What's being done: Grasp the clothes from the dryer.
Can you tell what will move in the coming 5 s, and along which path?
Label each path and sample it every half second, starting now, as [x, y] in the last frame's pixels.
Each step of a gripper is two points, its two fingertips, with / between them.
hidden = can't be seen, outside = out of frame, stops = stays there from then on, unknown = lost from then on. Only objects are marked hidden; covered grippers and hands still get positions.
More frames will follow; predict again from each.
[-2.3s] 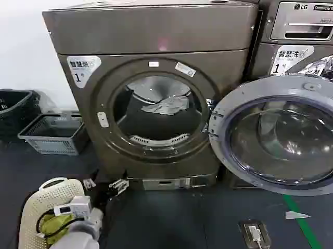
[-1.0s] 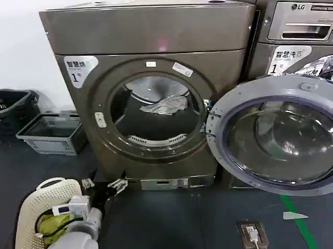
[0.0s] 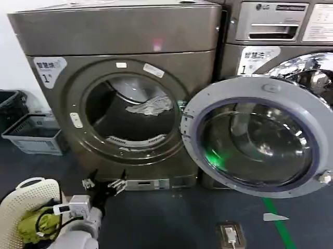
gray garment: [150, 106] [147, 107] [146, 108] [145, 111] [144, 115] [142, 120] [140, 125] [137, 131] hidden hidden hidden

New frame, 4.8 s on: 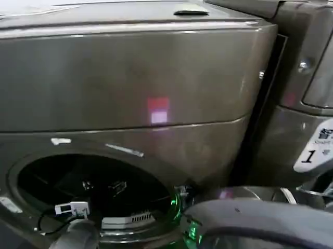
black robot gripper: [96, 171]/[124, 171] [96, 171]/[124, 171] [95, 167]/[123, 168] [92, 157]/[118, 161] [95, 148]/[119, 151] [101, 143]/[123, 145] [104, 140]/[125, 142] [100, 137]/[121, 139] [93, 137]/[113, 139] [89, 137]/[108, 139] [85, 139]/[105, 141]

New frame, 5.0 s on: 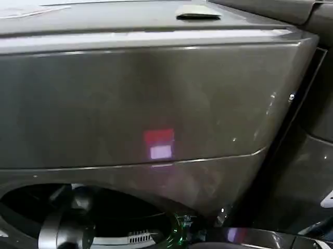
black robot gripper: [85, 139]/[105, 141] [85, 140]/[105, 142] [87, 141]/[104, 143] [92, 142]/[99, 143] [94, 143]/[97, 143] [93, 142]/[95, 143] [95, 142]/[97, 142] [98, 142]/[101, 143] [100, 144]/[103, 145] stops

